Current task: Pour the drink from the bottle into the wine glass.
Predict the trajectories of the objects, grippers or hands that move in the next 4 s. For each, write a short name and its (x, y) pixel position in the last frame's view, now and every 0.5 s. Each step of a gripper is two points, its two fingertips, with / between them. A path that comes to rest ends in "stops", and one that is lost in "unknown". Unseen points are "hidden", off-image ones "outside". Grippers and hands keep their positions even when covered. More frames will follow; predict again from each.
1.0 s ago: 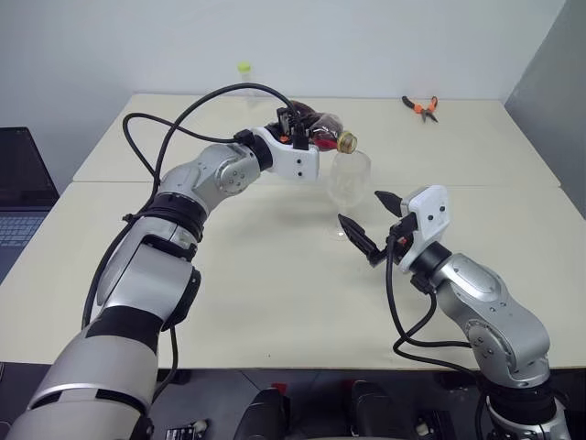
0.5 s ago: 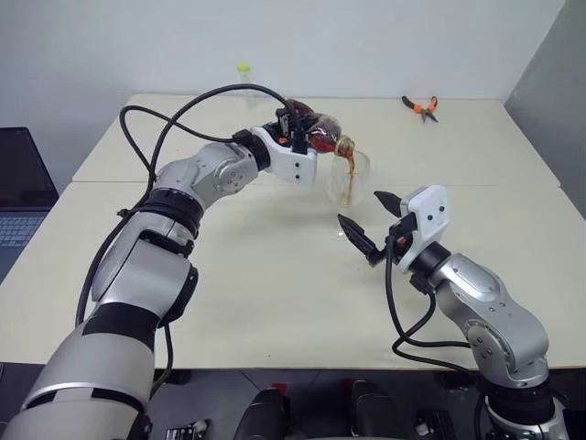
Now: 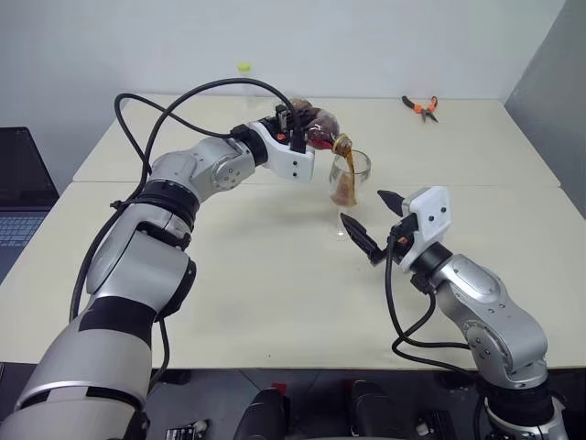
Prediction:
clear bottle with red label: (313, 124) (313, 114) (312, 114) (312, 116) (312, 119) (287, 142) (244, 173) (229, 183) (227, 183)
left gripper: (319, 112)/(309, 137) (317, 102)/(308, 127) (314, 102)/(306, 127) (314, 103)/(307, 130) (314, 105)/(308, 132) (283, 135)/(289, 154) (230, 174)/(256, 182) (216, 189)/(249, 192) (192, 208)/(230, 210)
right gripper: (340, 213)/(377, 191) (341, 215)/(377, 193) (343, 215)/(380, 193) (343, 215)/(379, 194) (343, 215)/(378, 194) (326, 228)/(359, 201) (301, 249)/(328, 211) (295, 253)/(319, 214) (337, 243)/(368, 215)

